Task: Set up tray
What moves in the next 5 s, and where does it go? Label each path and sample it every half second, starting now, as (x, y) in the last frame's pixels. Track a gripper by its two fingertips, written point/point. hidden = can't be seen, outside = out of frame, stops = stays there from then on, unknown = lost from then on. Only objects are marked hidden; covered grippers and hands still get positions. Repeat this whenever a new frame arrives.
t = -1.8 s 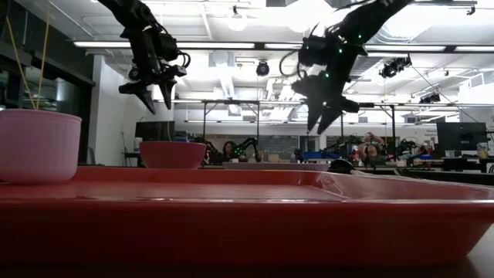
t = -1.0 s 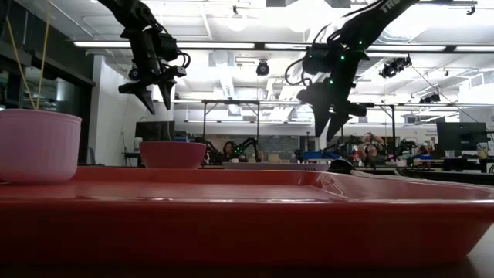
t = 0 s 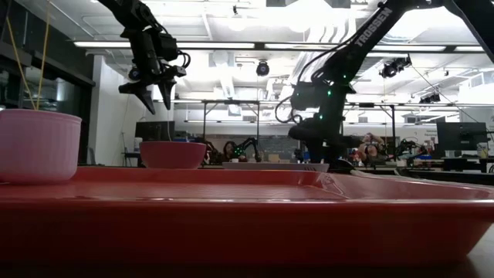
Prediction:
pale pink plate: (276, 170) (274, 170) (272, 170) (274, 170) (274, 161) (273, 152) (273, 141) (278, 108) (267, 89) (259, 80) (251, 72)
robot's left gripper: (151, 109)/(167, 104) (151, 109)/(167, 104) (151, 109)/(167, 104) (151, 109)/(167, 104) (151, 109)/(166, 104) (152, 109)/(166, 104) (160, 105)/(173, 99) (169, 83)/(180, 72) (186, 65)/(196, 49) (191, 64)/(204, 48) (190, 66)/(204, 53)
robot's right gripper: (314, 173)/(322, 174) (313, 172)/(317, 173) (314, 172)/(315, 173) (317, 172)/(317, 172) (309, 155)/(309, 155) (305, 140)/(305, 140) (306, 135)/(306, 135) (312, 106)/(312, 106) (299, 87)/(299, 87) (292, 83)/(292, 83) (287, 79)/(287, 79)

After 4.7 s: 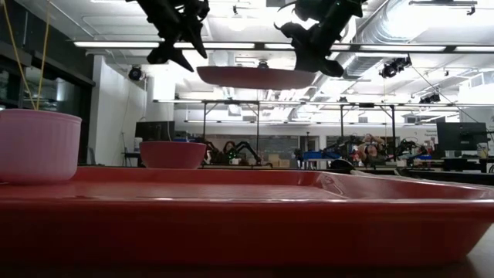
pale pink plate: (256, 78) (248, 69) (242, 63) (239, 68) (233, 67) (229, 69) (225, 70) (225, 44) (221, 8) (230, 0) (232, 0)
robot's left gripper: (190, 65)/(203, 51) (191, 66)/(205, 53) (187, 68)/(199, 57) (191, 65)/(191, 65) (186, 66)/(186, 66) (184, 67)/(184, 67) (179, 70)/(179, 70) (179, 58)/(179, 58) (169, 26)/(169, 26) (163, 0)/outside outside
robot's right gripper: (292, 82)/(292, 82) (285, 77)/(285, 77) (281, 74)/(281, 74) (280, 74)/(280, 74) (276, 70)/(277, 71) (276, 69)/(280, 74) (285, 73)/(290, 79) (297, 78)/(302, 82) (301, 81)/(306, 84) (305, 98)/(310, 101) (327, 91)/(331, 95)

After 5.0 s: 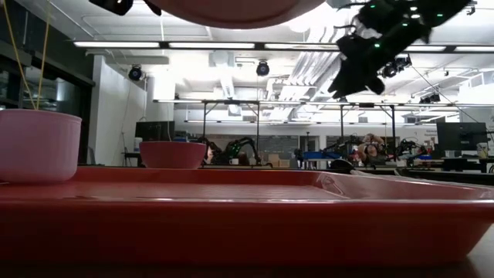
pale pink plate: (232, 0) (225, 0) (189, 4) (172, 15) (154, 27) (126, 57) (119, 116) (110, 144) (105, 147) (101, 150) (107, 156)
robot's left gripper: outside outside (94, 35)/(95, 35) (93, 48)/(93, 47) (88, 58)/(88, 58) (83, 66)/(84, 65) (72, 92)/(72, 92) (62, 104)/(62, 104) (59, 105)/(59, 105) (56, 106)/(56, 106) (55, 119)/(55, 119)
robot's right gripper: (327, 91)/(331, 95) (348, 85)/(351, 90) (349, 80)/(350, 86) (353, 72)/(354, 78) (364, 74)/(365, 81) (367, 74)/(367, 81) (367, 75)/(367, 82) (368, 80)/(369, 86) (368, 84)/(369, 90) (366, 94)/(367, 100) (365, 91)/(366, 98)

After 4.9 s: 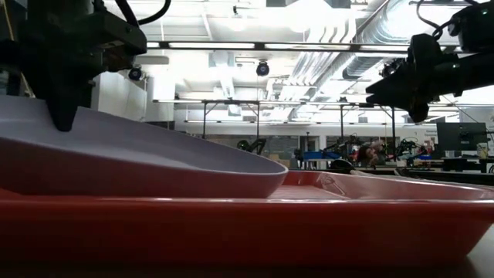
pale pink plate: (108, 156) (103, 157) (101, 161) (99, 166) (100, 170) stops
robot's left gripper: (57, 119)/(57, 119) (54, 119)/(56, 119) (51, 126)/(54, 126) (40, 136)/(50, 137) (37, 137)/(53, 138) (62, 107)/(77, 106) (101, 44)/(115, 39) (116, 18)/(131, 11) (139, 39)/(152, 36) (158, 61)/(168, 62) (153, 70)/(162, 72)

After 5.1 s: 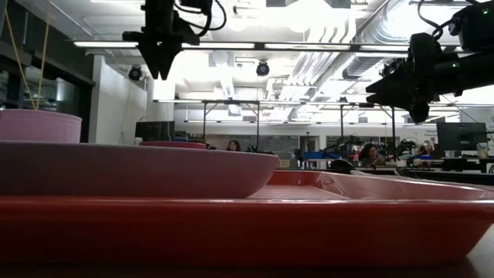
red bowl: (173, 158) (173, 158) (173, 158) (173, 158) (173, 158) (173, 158) (173, 158) (173, 158) (172, 157) (174, 144) (181, 107)
robot's left gripper: (153, 73)/(162, 74) (148, 85)/(157, 86) (140, 114)/(150, 113) (146, 128)/(156, 126) (140, 133)/(151, 131) (140, 145)/(151, 144) (141, 150)/(150, 149) (145, 149)/(147, 149) (145, 149)/(146, 149) (145, 137)/(145, 137) (156, 101)/(157, 101)

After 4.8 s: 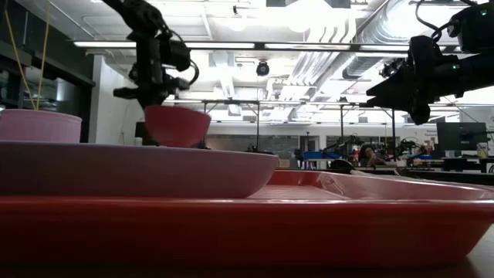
red bowl: (177, 127) (186, 84) (188, 77) (191, 68) (200, 53) (203, 34) (199, 16) (195, 8) (187, 4) (169, 0) hidden
robot's left gripper: (151, 118)/(152, 118) (161, 78)/(161, 78) (159, 75)/(159, 75) (166, 69)/(166, 69) (174, 58)/(174, 58) (175, 42)/(175, 42) (169, 25)/(170, 25) (169, 24)/(170, 24) (159, 10)/(160, 9) outside outside

